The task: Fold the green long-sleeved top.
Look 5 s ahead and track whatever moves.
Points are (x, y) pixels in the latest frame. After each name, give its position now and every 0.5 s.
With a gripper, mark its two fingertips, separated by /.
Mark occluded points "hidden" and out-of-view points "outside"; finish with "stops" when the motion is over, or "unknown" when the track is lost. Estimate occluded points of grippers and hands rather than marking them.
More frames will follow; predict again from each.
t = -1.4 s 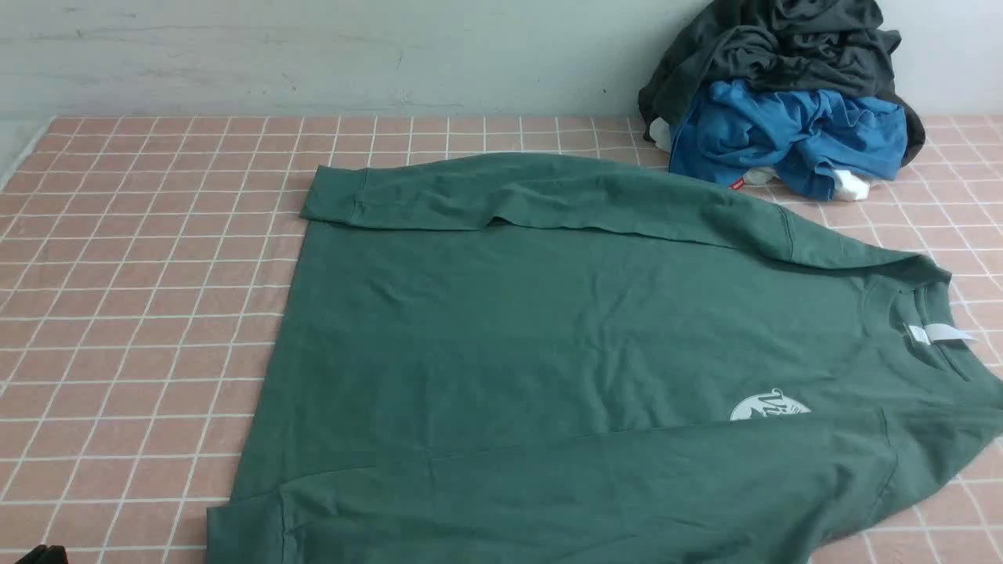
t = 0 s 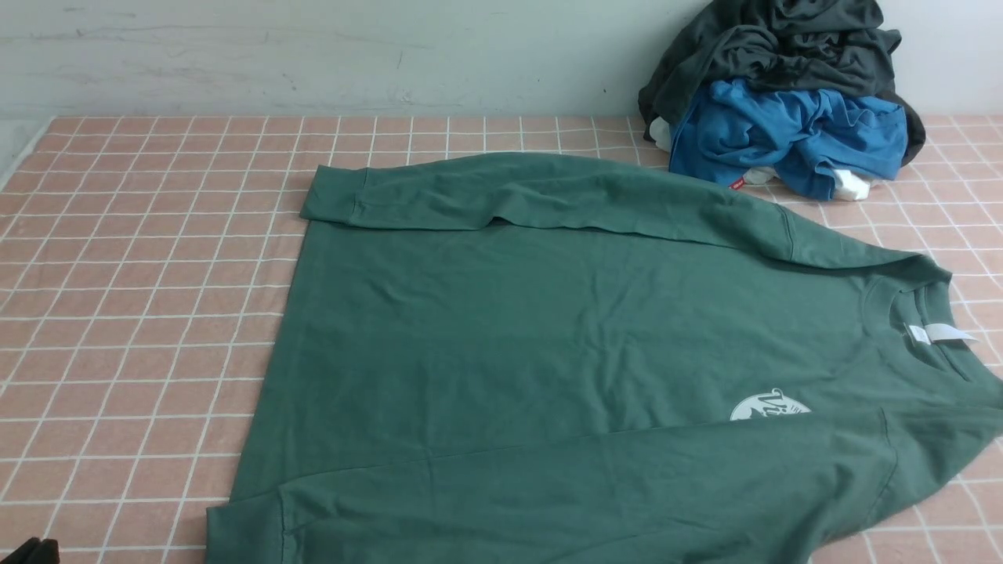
robot's left gripper: (48, 562)/(48, 562) outside outside (199, 506)/(208, 506) (207, 528)/(259, 522) (234, 460)/(236, 460) (270, 244)/(272, 245) (294, 184)/(342, 191) (297, 208)/(338, 205) (314, 190)/(317, 190) (272, 152)/(275, 153)
robot's right gripper: outside outside outside (916, 470)/(916, 470) (817, 421)/(818, 421) (813, 422)/(814, 422) (816, 422)/(816, 422) (816, 423)/(817, 423) (823, 451)/(823, 451) (824, 447)/(824, 447) (829, 446)/(829, 446)

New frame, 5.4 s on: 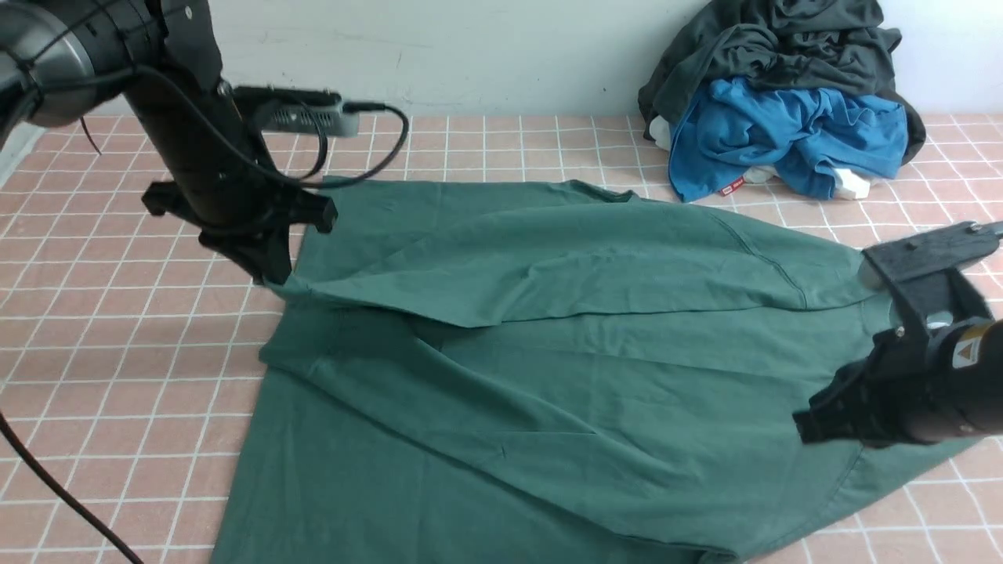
green long-sleeved top: (578, 379) (578, 379) (578, 379) (578, 379) (578, 379) (578, 379) (578, 379) (578, 379) (578, 379) (570, 380) (558, 382)
robot's left gripper: (274, 277)/(277, 278) (296, 298)/(300, 299) (298, 295)/(301, 295) (297, 297)/(301, 298) (265, 297)/(279, 302) (217, 337)/(260, 354) (259, 385)/(289, 444) (224, 547)/outside (224, 562)/outside (169, 519)/(170, 520) (146, 479)/(147, 481)
robot's right gripper: (828, 409)/(828, 409) (816, 252)/(847, 251) (768, 287)/(801, 284) (794, 263)/(795, 263) (805, 256)/(806, 256) (799, 260)/(811, 256) (931, 66)/(962, 59) (823, 179)/(845, 177) (808, 184)/(829, 181) (794, 277)/(810, 258) (891, 538)/(901, 467)

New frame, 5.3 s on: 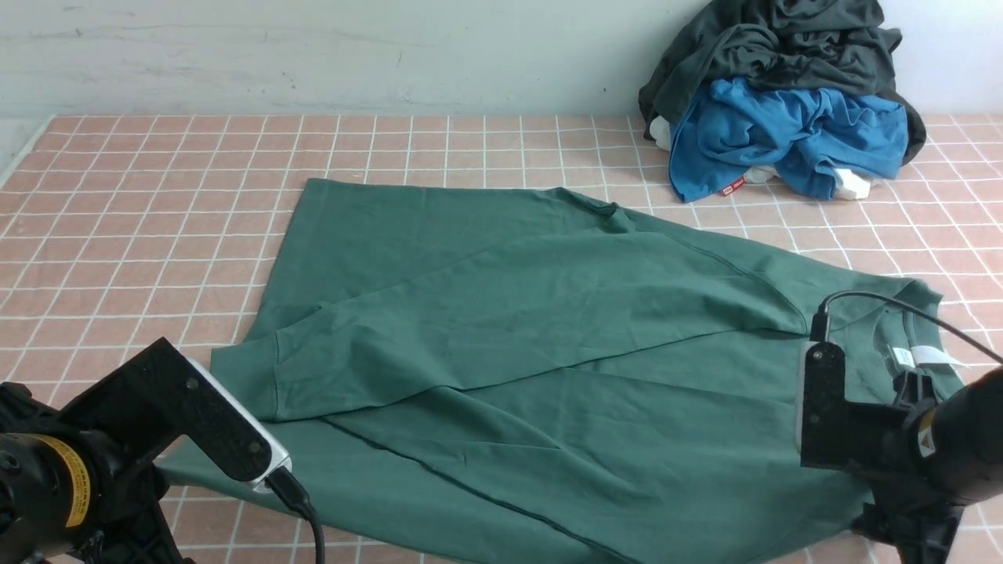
green long-sleeved top: (558, 382) (553, 367) (545, 328) (541, 288) (543, 270) (547, 271) (549, 274) (549, 273) (549, 273) (549, 273) (574, 267)
robot's left gripper: (147, 479)/(148, 480) (142, 495)/(144, 497) (211, 273)/(214, 274) (263, 151)/(265, 151) (274, 166)/(279, 167) (209, 144)/(260, 151) (226, 165)/(269, 175) (236, 184)/(277, 194) (326, 192)/(351, 195) (208, 206)/(242, 217) (145, 380)/(181, 396)
robot's right gripper: (871, 527)/(873, 476) (891, 468)/(892, 466) (842, 290)/(842, 289) (781, 236)/(782, 235) (747, 207)/(754, 203) (706, 148)/(725, 141) (599, 218)/(599, 218) (685, 115)/(687, 114) (871, 221)/(921, 222) (876, 303)/(941, 304) (882, 313)/(938, 318)

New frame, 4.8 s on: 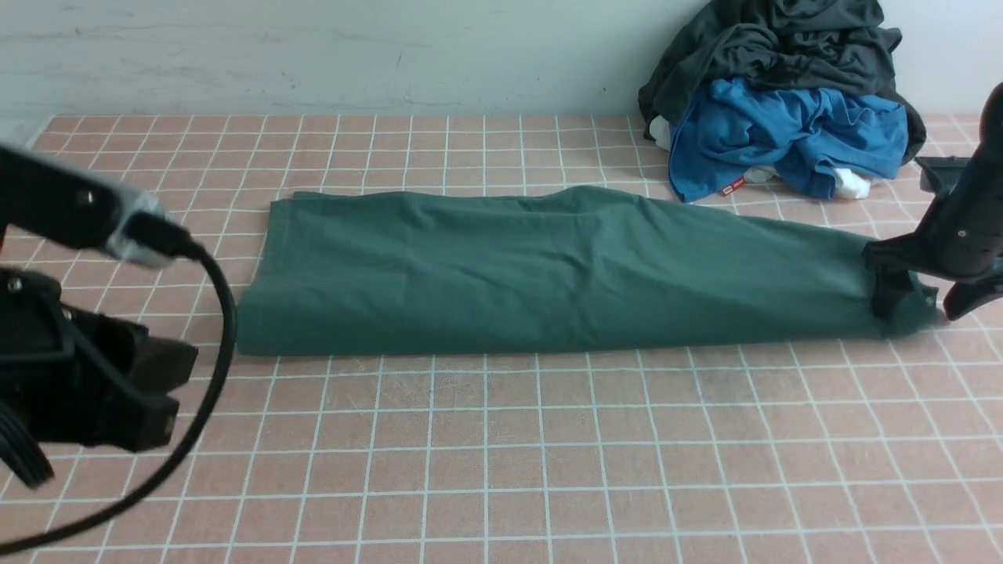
green long-sleeved top: (549, 273) (613, 260) (631, 253) (548, 268) (531, 276) stops
robot's left gripper: (145, 341)/(182, 357) (142, 365)/(179, 380) (158, 387)/(194, 401) (158, 368)/(195, 380) (156, 364)/(193, 377) (46, 306)/(69, 317) outside outside outside outside (2, 355)/(2, 355)
robot's right gripper: (883, 314)/(947, 317) (914, 276)/(925, 276) (921, 78)/(926, 77) (464, 155)/(467, 154) (391, 139)/(423, 129) (389, 282)/(394, 281) (457, 105)/(457, 105) (863, 244)/(863, 244) (939, 439)/(939, 439) outside outside

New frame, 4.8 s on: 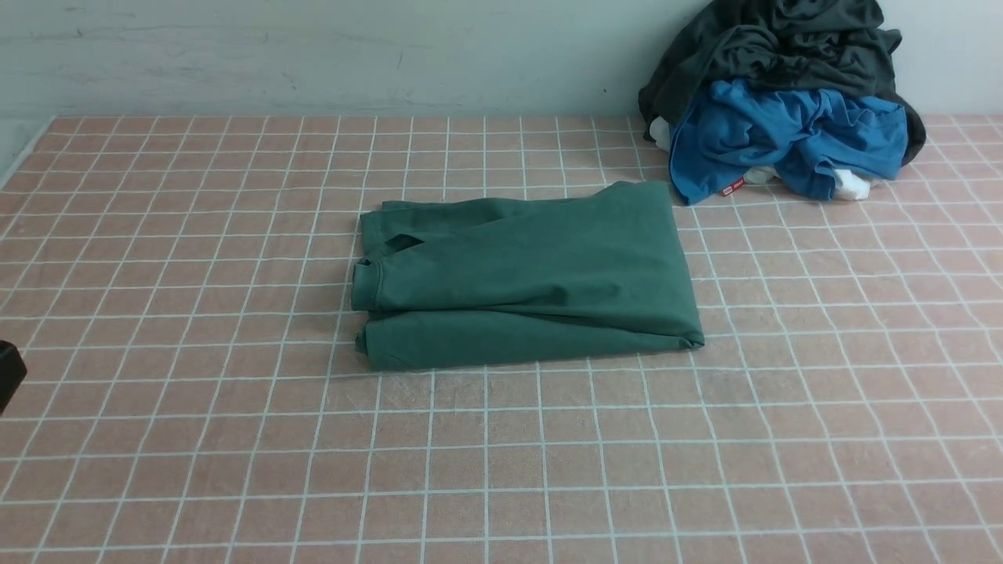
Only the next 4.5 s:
robot's left gripper: outside (2, 355)/(2, 355) (2, 355)/(2, 355) outside (38, 518)/(38, 518) outside stops

